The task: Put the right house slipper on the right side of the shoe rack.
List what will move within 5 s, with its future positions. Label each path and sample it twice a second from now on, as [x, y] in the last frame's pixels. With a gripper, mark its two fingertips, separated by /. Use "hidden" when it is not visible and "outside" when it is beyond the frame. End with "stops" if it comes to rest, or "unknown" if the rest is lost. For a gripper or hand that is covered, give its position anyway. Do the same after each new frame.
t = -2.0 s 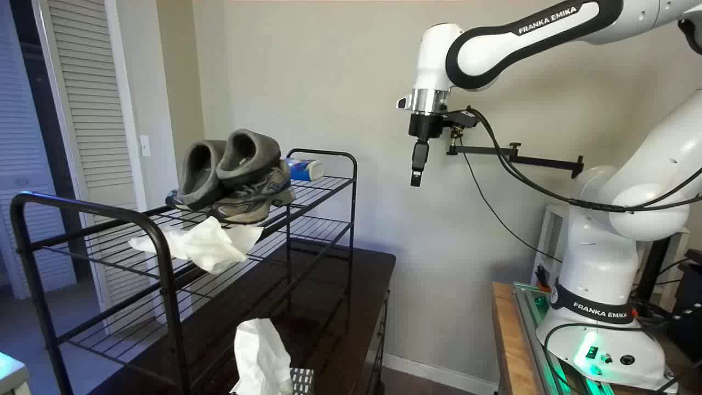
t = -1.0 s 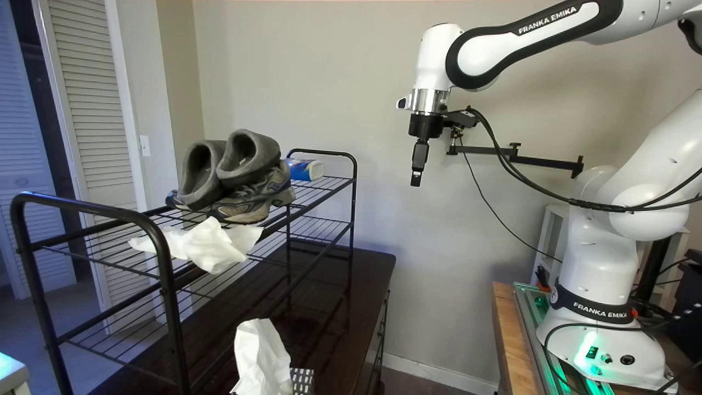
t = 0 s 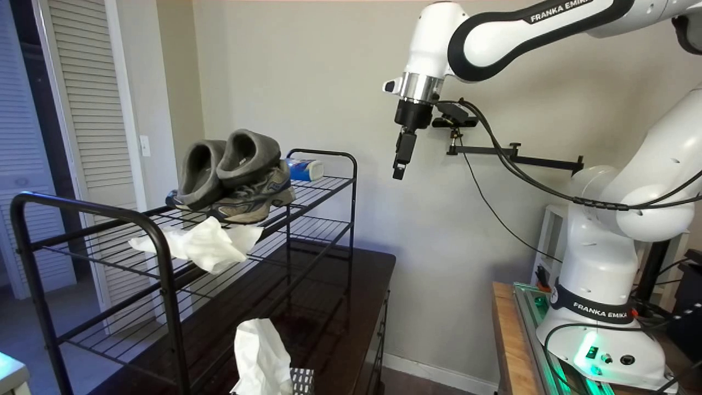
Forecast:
gripper: [397, 169]/[397, 178] [356, 152]/[356, 164] [307, 127]/[299, 138] [269, 85]/[250, 95] [259, 57]/[240, 82] [262, 78]/[247, 108] [260, 107]/[248, 141] [246, 94]/[229, 127] [251, 100]/[234, 133] [253, 107]/[239, 140] [252, 111]/[241, 141]

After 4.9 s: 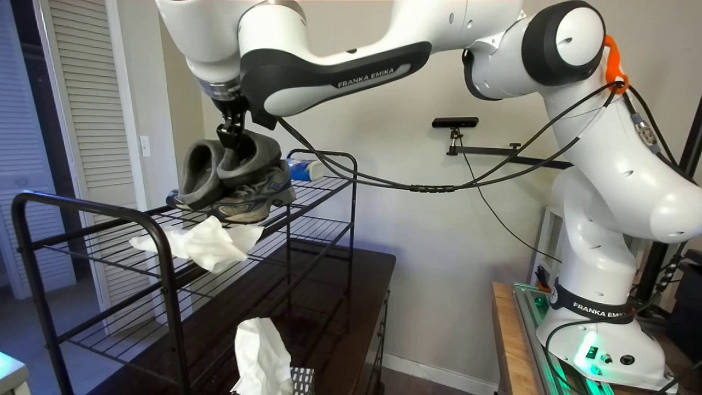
gray house slipper: [248, 158] [248, 158] [244, 157] [228, 125] [228, 108] [224, 105] [229, 102] [246, 101] [255, 112] [267, 125] [284, 142]
gripper: [252, 109]/[240, 142] [254, 124]/[248, 144] [251, 137]/[251, 140] [224, 116]/[223, 117] [216, 96]/[216, 98] [210, 103]/[210, 105] [210, 83]/[209, 84] [236, 95]/[236, 96] [237, 101]/[237, 103] [254, 118]/[255, 120] [268, 137]/[269, 139]

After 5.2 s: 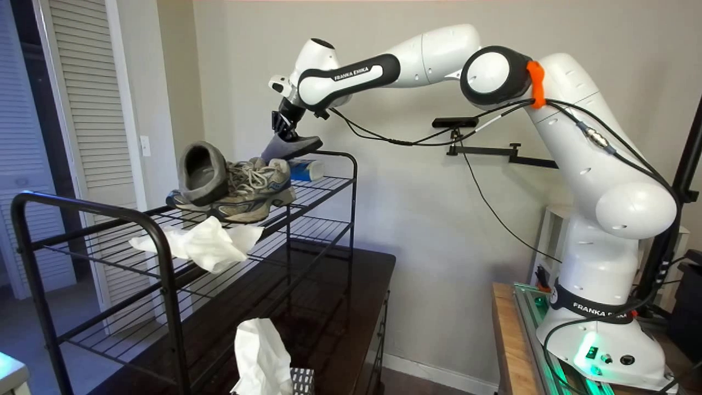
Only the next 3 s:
gray house slipper: [290, 149] [293, 154] [291, 151] [288, 153] [287, 162] [290, 168] [289, 173]
gripper: [275, 144]/[275, 145] [281, 148]/[282, 149] [280, 145]/[280, 146] [275, 149]/[275, 150] [272, 159]/[273, 161] [282, 147]/[291, 157] [290, 125]/[303, 140]

